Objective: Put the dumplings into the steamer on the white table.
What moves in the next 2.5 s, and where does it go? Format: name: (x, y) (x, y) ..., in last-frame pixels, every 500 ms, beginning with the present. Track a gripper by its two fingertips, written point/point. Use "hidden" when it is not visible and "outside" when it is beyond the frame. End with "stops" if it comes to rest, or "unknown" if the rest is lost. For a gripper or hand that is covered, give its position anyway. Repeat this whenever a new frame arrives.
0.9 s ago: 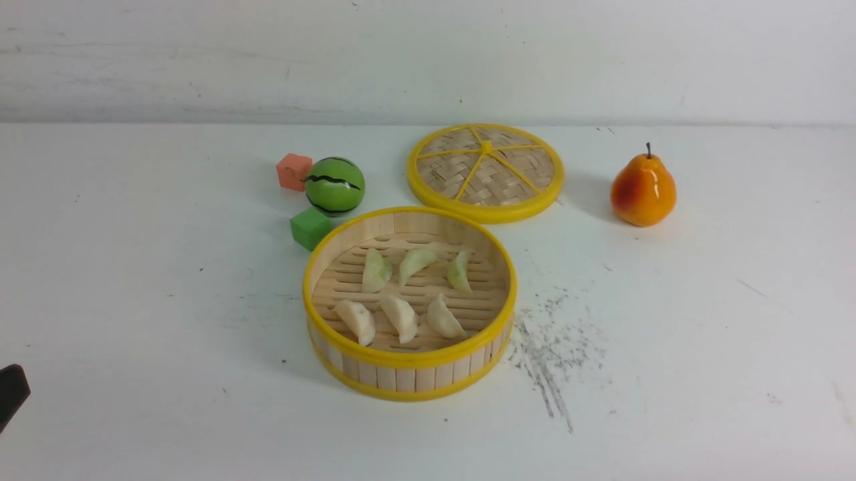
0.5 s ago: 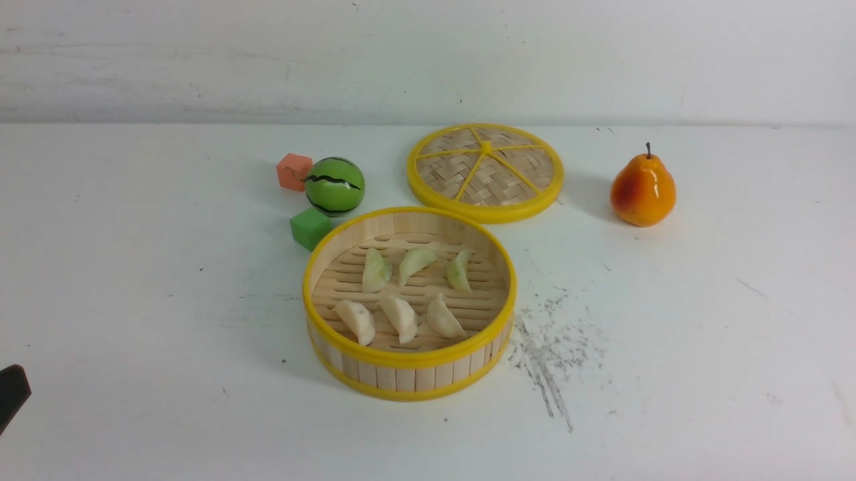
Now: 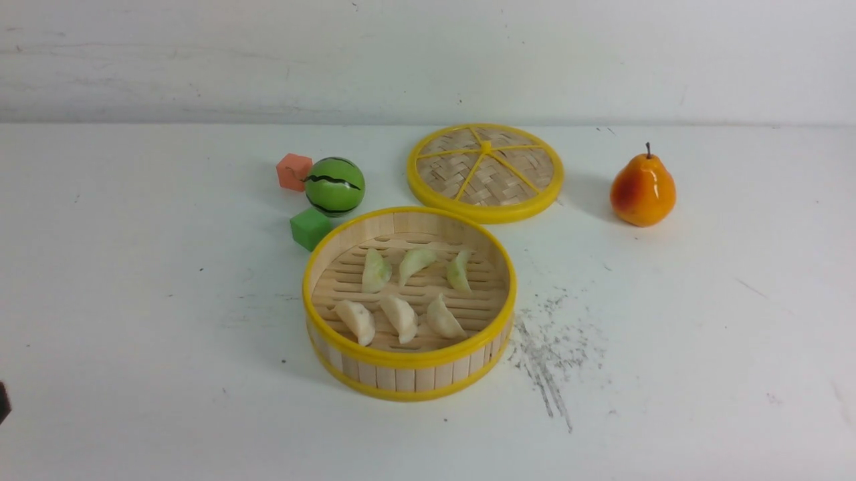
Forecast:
robot's left gripper: outside/(0, 395) outside outside outside stops

